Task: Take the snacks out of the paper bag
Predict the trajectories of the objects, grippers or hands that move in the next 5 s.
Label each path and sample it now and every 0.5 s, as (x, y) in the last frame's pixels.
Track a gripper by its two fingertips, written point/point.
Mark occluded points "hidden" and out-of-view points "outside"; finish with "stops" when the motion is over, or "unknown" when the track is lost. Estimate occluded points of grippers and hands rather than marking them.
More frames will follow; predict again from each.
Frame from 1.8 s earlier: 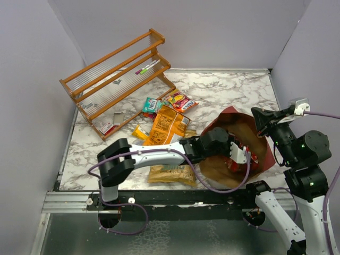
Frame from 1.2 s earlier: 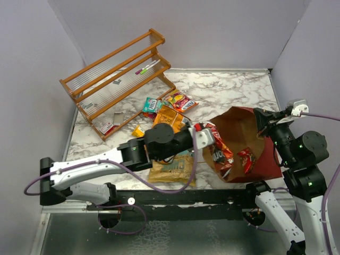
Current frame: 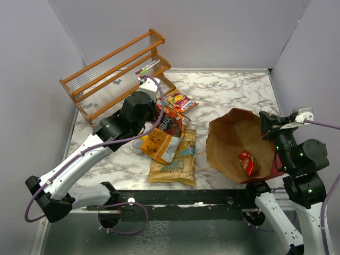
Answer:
red paper bag: (243, 146) (244, 145) (245, 145) (244, 146) (231, 152) (229, 153) (239, 141) (246, 109) (227, 97) (229, 102) (233, 114)
red Doritos bag: (169, 121) (172, 131) (174, 140) (176, 126) stops
small red snack packet: (249, 163) (249, 162) (250, 162) (249, 163) (243, 165) (242, 165) (246, 159) (252, 125) hidden (237, 118) (241, 125)
robot's left gripper: (152, 104)/(152, 105) (163, 120)/(163, 120) (161, 132)/(161, 132) (162, 118)/(164, 118) (151, 108)/(165, 111) (182, 136)/(188, 150) (185, 132)/(191, 148) (177, 132)/(184, 148) (173, 133)/(181, 149) (187, 137)/(194, 151) (204, 144)/(210, 160)
robot's right gripper: (262, 111)/(262, 111) (264, 111)/(264, 111) (264, 111)/(264, 111) (260, 112)/(261, 111) (228, 135)/(228, 135) (229, 138)/(229, 138) (256, 97)/(256, 97) (271, 66)/(272, 66) (224, 116)/(224, 115) (251, 98)/(251, 98) (253, 101)/(254, 101)

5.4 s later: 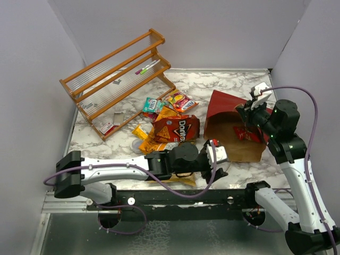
red paper bag: (236, 126) (234, 131) (231, 135) (233, 136) (237, 138) (239, 137) (236, 121) (238, 105) (246, 105) stops
small red snack packet: (247, 134) (247, 140) (246, 146) (243, 142) (233, 135) (198, 123) (175, 133) (179, 145) (181, 149) stops
robot's left gripper: (222, 155)/(228, 173) (229, 145)/(235, 161) (230, 136)/(238, 148) (231, 143)/(232, 145) (229, 135)/(230, 135) (181, 126)/(181, 127) (166, 142)/(166, 142) (171, 150)/(172, 150) (168, 152)/(172, 155) (166, 136)/(183, 145) (148, 108)/(169, 116)
robot's right gripper: (237, 107)/(237, 107) (236, 104)/(236, 104) (238, 103)/(238, 103) (238, 104)/(239, 104) (240, 103)/(240, 103) (243, 103)/(243, 103) (249, 82)/(249, 83) (258, 80)/(259, 80) (259, 74)/(276, 83) (265, 79)/(287, 84) (248, 97)/(274, 89)

